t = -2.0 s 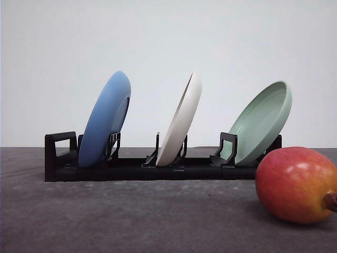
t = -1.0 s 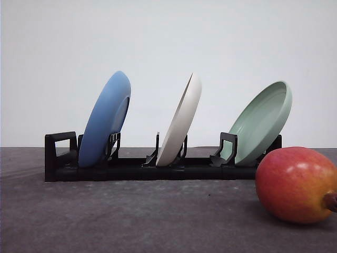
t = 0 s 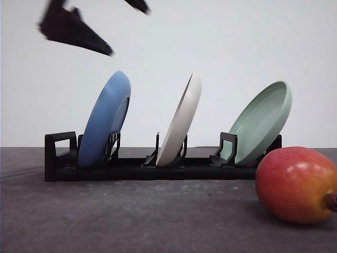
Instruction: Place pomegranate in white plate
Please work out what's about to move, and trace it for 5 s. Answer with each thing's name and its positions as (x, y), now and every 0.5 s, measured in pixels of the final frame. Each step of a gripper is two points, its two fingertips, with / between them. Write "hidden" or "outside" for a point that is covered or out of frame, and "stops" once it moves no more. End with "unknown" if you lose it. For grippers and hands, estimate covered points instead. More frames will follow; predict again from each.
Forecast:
white plate: (180, 120) (180, 120) (180, 120) (180, 113) (177, 59) (142, 20) (107, 82) (115, 190) (118, 214) stops
robot's left gripper: (123, 46)/(149, 14) (188, 80)/(219, 67) (205, 101)/(221, 97) (215, 97)/(215, 97) (215, 5)/(215, 4) outside (150, 77)/(150, 77) outside (142, 218)/outside (114, 72)/(162, 79) outside
robot's right gripper: outside outside outside outside outside outside outside outside outside (291, 20)/(325, 56) (281, 121)/(326, 147)

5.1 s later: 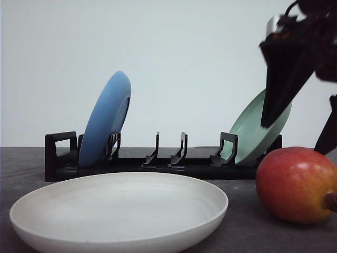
red pomegranate: (298, 185) (298, 185) (238, 172) (174, 157) (144, 158) (143, 172) (142, 181) stops
robot's right gripper: (275, 138)/(320, 162) (278, 199)/(324, 213) (250, 188)/(282, 197) (118, 146)/(153, 156) (105, 201)/(144, 203) (89, 201)/(148, 204) (133, 63)/(180, 87) outside outside outside outside

